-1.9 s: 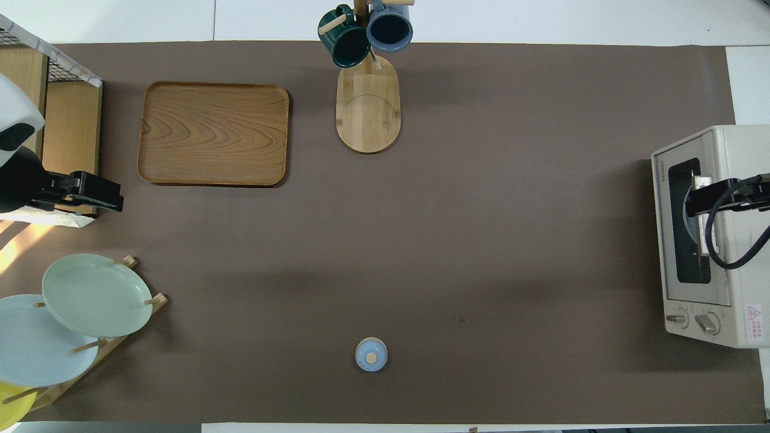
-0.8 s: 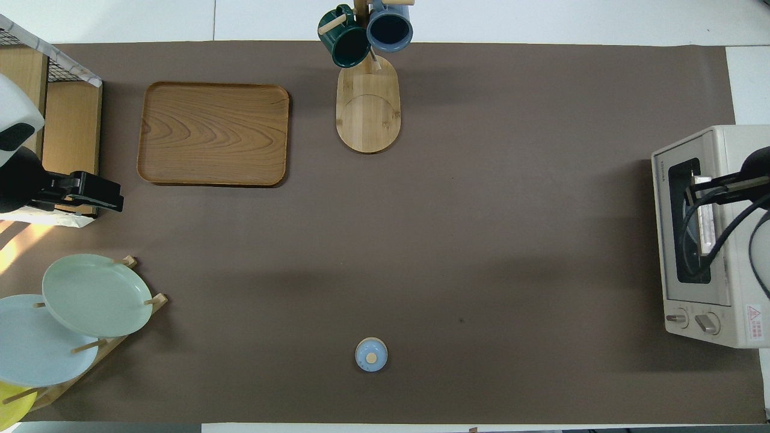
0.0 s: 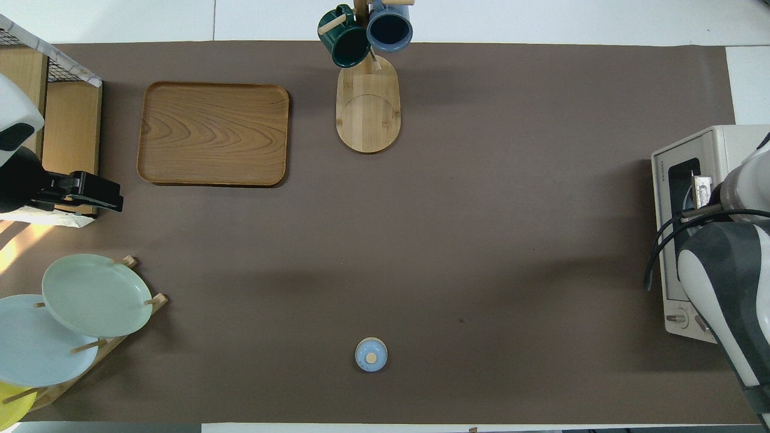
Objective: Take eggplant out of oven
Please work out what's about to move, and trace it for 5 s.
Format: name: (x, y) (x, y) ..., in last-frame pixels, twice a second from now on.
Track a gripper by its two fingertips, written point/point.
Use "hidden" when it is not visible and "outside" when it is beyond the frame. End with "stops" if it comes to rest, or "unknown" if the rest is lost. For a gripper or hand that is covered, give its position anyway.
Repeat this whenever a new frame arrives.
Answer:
toaster oven door: (692, 220) (691, 220) (682, 221) (642, 223) (624, 225) stops
light blue plate: hidden hidden hidden hidden (683, 212) (683, 212) hidden hidden (677, 210) (665, 210) (595, 218)
robot's left gripper: (115, 202)/(50, 202) (115, 202)/(50, 202) (115, 202)/(50, 202) (115, 202)/(50, 203) (115, 202)/(50, 203) (115, 202)/(50, 203) (115, 202)/(50, 202) (123, 190)/(58, 189) (143, 194)/(80, 190) (148, 196)/(85, 192) (150, 197)/(88, 193)
robot's right gripper: (707, 218)/(707, 219) (703, 223)/(703, 223) (668, 220)/(668, 220) (597, 213)/(597, 213) (578, 216)/(578, 216) (564, 215)/(564, 215) (596, 219)/(571, 222) (650, 225)/(622, 230) (652, 229)/(627, 236) (639, 231)/(637, 232) (559, 239)/(558, 239)

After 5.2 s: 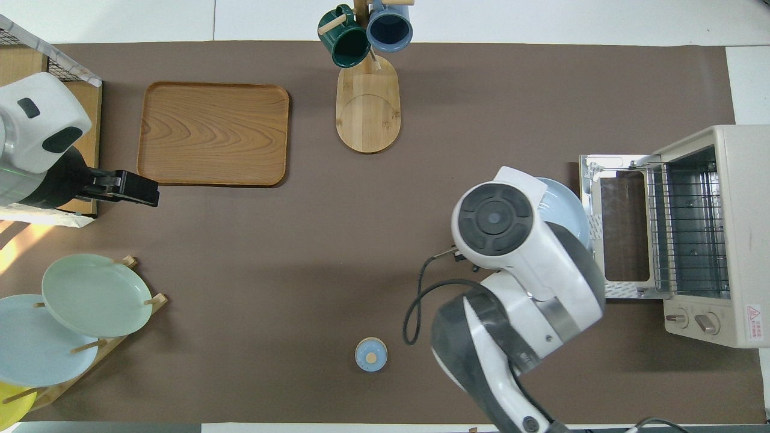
toaster oven door: (623, 226) (623, 226) (623, 226) (623, 226) (623, 226) (623, 226) (623, 226) (623, 226) (629, 225) (659, 222) (689, 220)
light blue plate: (545, 224) (431, 236) (397, 237) (391, 239) stops
purple eggplant: hidden (420, 243) (391, 242) hidden (385, 247) (385, 247) (385, 247) (385, 247) (387, 247) (361, 219) (318, 187)
robot's left gripper: (151, 197)/(88, 193) (161, 193)/(101, 189) (164, 190)/(106, 187) (174, 188)/(116, 186) (301, 185)/(251, 203) (375, 195)/(342, 229) (387, 212)/(365, 250) (383, 214)/(363, 252) (381, 219)/(367, 245) (373, 210)/(363, 227) (320, 156)/(303, 171)
robot's right gripper: (500, 245)/(499, 246) (368, 246)/(367, 246) (357, 240)/(343, 240) (445, 217)/(441, 217) (541, 233)/(537, 233) (568, 230)/(565, 230) (575, 231)/(571, 232) (580, 229)/(576, 230) (597, 225)/(593, 227) (665, 219)/(660, 221) (712, 221)/(704, 224)

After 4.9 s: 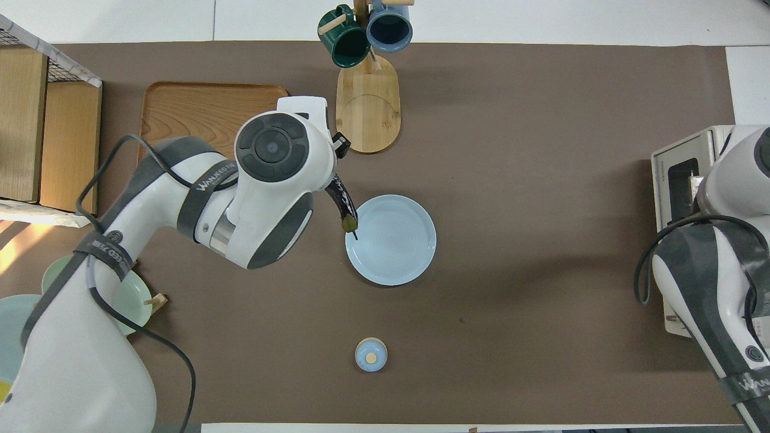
purple eggplant: (334, 191) (244, 168) (221, 142) stops
robot's left gripper: (332, 163)/(317, 179) (249, 138)/(230, 147) (224, 116)/(206, 122) (224, 114)/(205, 119) (226, 119)/(207, 123) (234, 116)/(193, 125) (224, 106)/(179, 116) (196, 113)/(142, 119) (158, 138)/(94, 143) (144, 175)/(76, 181) (165, 202)/(101, 209)
robot's right gripper: (708, 220)/(701, 223) (726, 238)/(716, 242) (762, 229)/(711, 245) (751, 211)/(682, 224) (748, 205)/(679, 214) (754, 202)/(684, 207) (752, 204)/(682, 209) (753, 206)/(684, 210) (750, 206)/(681, 211) stops

